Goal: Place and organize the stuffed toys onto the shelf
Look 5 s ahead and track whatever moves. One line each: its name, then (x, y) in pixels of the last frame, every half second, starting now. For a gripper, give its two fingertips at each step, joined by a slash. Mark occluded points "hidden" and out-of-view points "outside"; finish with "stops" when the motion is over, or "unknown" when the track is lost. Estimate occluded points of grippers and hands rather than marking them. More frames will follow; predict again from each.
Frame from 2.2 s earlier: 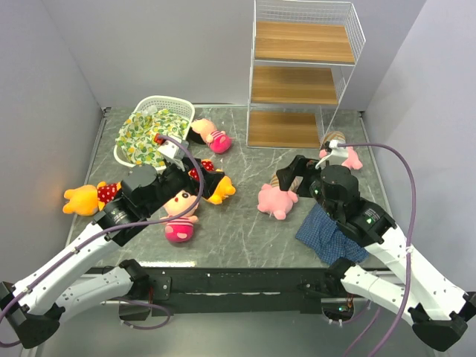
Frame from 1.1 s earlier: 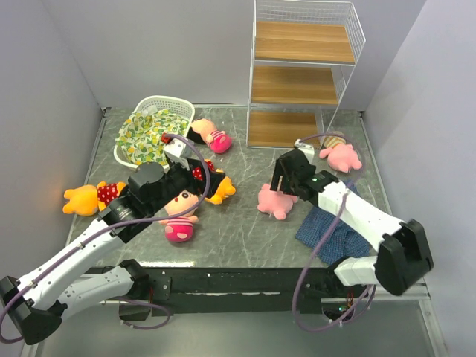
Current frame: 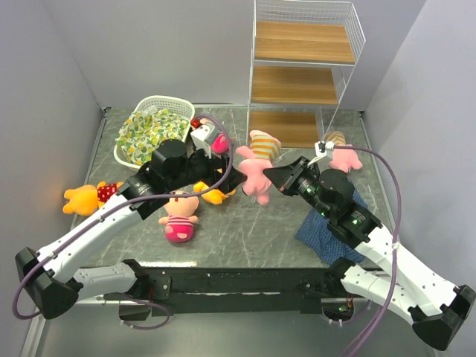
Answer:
pink pig plush with striped shirt: (258, 166) (254, 171) (242, 187) (234, 202) (236, 201) (246, 179) (289, 89) (318, 35) (310, 29) (293, 32) (293, 30)
robot's left gripper: (227, 164)/(246, 177) (244, 175)/(244, 175) (228, 196)/(228, 196) (214, 214)/(214, 214) (215, 216)/(215, 216) (212, 186)/(219, 221) (201, 159)/(222, 181) (180, 155)/(206, 170) stops
robot's right gripper: (265, 170)/(265, 170) (259, 175)/(262, 176) (261, 164)/(272, 152) (259, 204)/(264, 182) (254, 199)/(255, 187) (263, 178)/(263, 178) (312, 85)/(312, 85) (325, 40)/(325, 40) (303, 39)/(303, 39) (279, 50)/(279, 50) (277, 54)/(285, 48)

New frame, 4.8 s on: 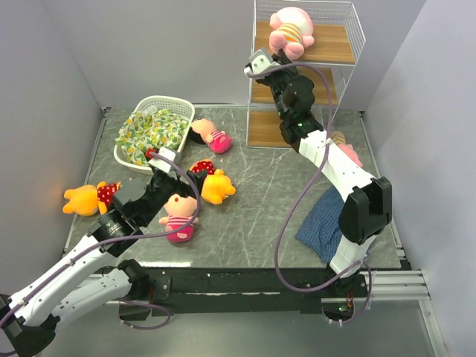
pink pig plush with striped shirt: (291, 32) (296, 27) (295, 27) (296, 25) (295, 24) (294, 28) (279, 30) (277, 26) stops
robot's right gripper: (275, 53)/(279, 50) (272, 60)/(286, 48) (277, 45)/(300, 42) (281, 44)/(302, 50) (296, 46)/(304, 46) (294, 53)/(294, 53) (288, 50)/(288, 50) (277, 50)/(282, 49) (287, 73)/(311, 71) (323, 144)/(343, 143) (332, 160)/(350, 158)

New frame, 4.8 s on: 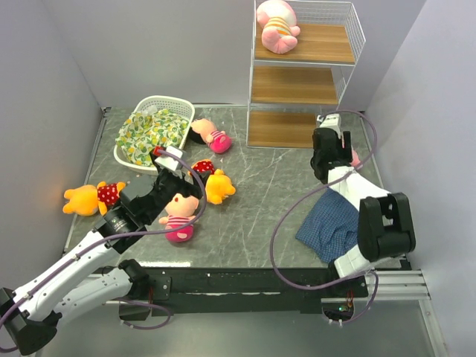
pink pig plush with striped shirt: (341, 152) (346, 152) (313, 166) (279, 180) (269, 189) (269, 189) (269, 189) (268, 189) (267, 183) (264, 148) (299, 72)
robot's left gripper: (184, 157)/(210, 170) (184, 157)/(210, 170) (185, 157)/(211, 171) (190, 161)/(215, 171) (201, 178)/(224, 181) (200, 169)/(222, 185) (201, 174)/(222, 192) (201, 174)/(221, 192) (199, 173)/(219, 191) (193, 170)/(215, 187) (189, 169)/(212, 185)
robot's right gripper: (332, 152)/(350, 151) (347, 164)/(347, 164) (329, 160)/(329, 160) (279, 193)/(279, 193) (251, 196)/(262, 193) (262, 178)/(269, 169) (265, 165)/(269, 155) (263, 173)/(266, 164) (265, 168)/(265, 168) (262, 126)/(262, 126) (310, 71)/(310, 71)

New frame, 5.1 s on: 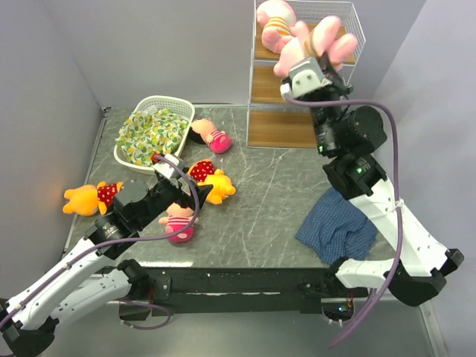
pink pig plush with striped shirt: (312, 48) (346, 17) (335, 20) (328, 28) (328, 33) (331, 32) (329, 32) (326, 33) (326, 33) (327, 30) (329, 30)
robot's right gripper: (322, 52)/(322, 52) (349, 15)/(349, 15) (331, 22)/(331, 22) (317, 48)/(325, 42) (317, 60)/(327, 51) (319, 58)/(332, 49) (316, 52)/(329, 43) (320, 33)/(340, 28) (339, 28)/(352, 31) (331, 43)/(340, 45) (334, 47)/(352, 51)

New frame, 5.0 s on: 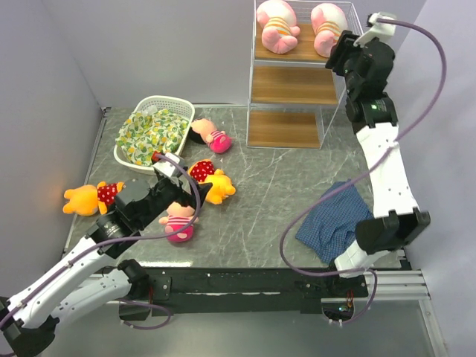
yellow frog plush with red dotted shirt: (213, 182) (213, 182) (213, 182) (213, 182) (213, 182) (232, 183) (240, 186) (240, 184) (241, 177) (244, 185) (244, 194)
robot's left gripper: (188, 168)/(211, 183) (185, 170)/(210, 181) (178, 169)/(205, 178) (178, 169)/(204, 178) (178, 169)/(205, 179) (199, 175)/(220, 192) (218, 182)/(234, 204) (231, 186)/(234, 190) (234, 181)/(234, 181) (228, 184)/(229, 185) (229, 196)/(229, 196)
robot's right gripper: (334, 47)/(352, 51) (299, 110)/(314, 111) (249, 178)/(258, 183) (229, 188)/(238, 195) (229, 190)/(229, 190) (243, 183)/(243, 183) (250, 183)/(250, 183) (250, 181)/(250, 181) (258, 187)/(267, 182) (263, 200)/(272, 188) (258, 202)/(267, 188)

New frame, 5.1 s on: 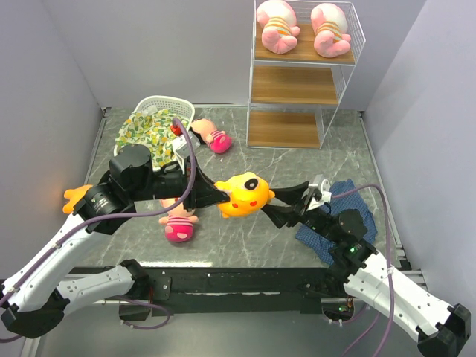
yellow frog plush with red dotted shirt: (244, 195) (244, 197) (244, 189) (243, 174) (249, 177) (257, 177) (260, 177) (260, 176) (270, 155) (271, 133) (266, 125)
robot's left gripper: (229, 197)/(229, 197) (229, 199)/(229, 200) (224, 185)/(232, 197) (183, 145)/(211, 155) (177, 160)/(204, 170) (178, 160)/(206, 170) (168, 157)/(198, 165) (158, 154)/(189, 159) stops
robot's right gripper: (258, 203)/(265, 190) (253, 209)/(262, 190) (257, 201)/(257, 201) (255, 192)/(255, 192) (264, 196)/(266, 196) (271, 189)/(282, 192) (262, 183)/(274, 181) (261, 185)/(266, 184) (275, 164)/(275, 164) (274, 143)/(274, 143) (264, 125)/(267, 126)

